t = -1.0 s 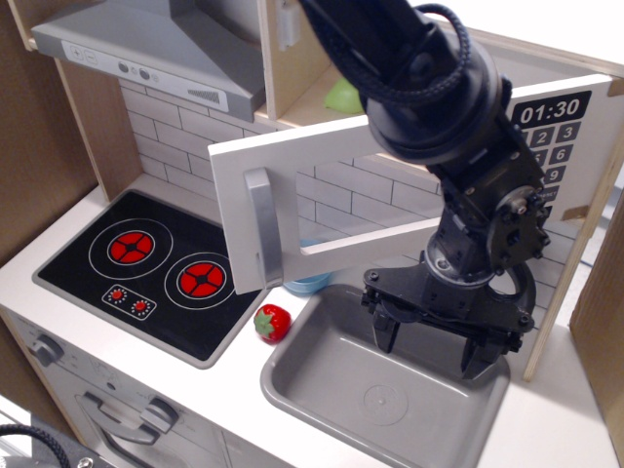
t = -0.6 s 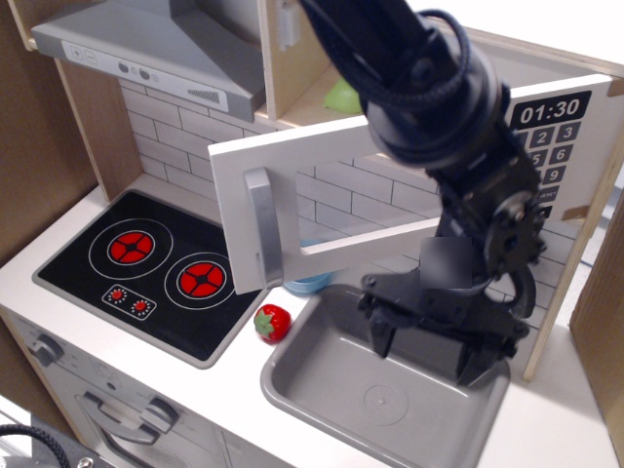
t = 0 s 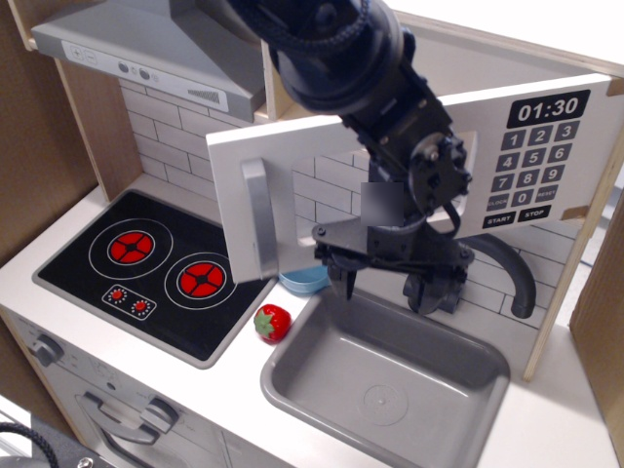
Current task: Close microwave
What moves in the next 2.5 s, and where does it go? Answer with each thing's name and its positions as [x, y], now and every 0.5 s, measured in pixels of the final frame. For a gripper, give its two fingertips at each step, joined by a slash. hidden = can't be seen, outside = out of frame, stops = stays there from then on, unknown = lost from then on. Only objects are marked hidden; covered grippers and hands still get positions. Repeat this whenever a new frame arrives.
white microwave door: [420, 175] [419, 153] [419, 136] [426, 115] [433, 102] [436, 97]
black robot gripper: [346, 300]/[422, 314] [359, 253]/[438, 259] [371, 217]/[446, 226] [376, 191]/[447, 201] [378, 179]/[448, 185] [360, 201]/[432, 208]

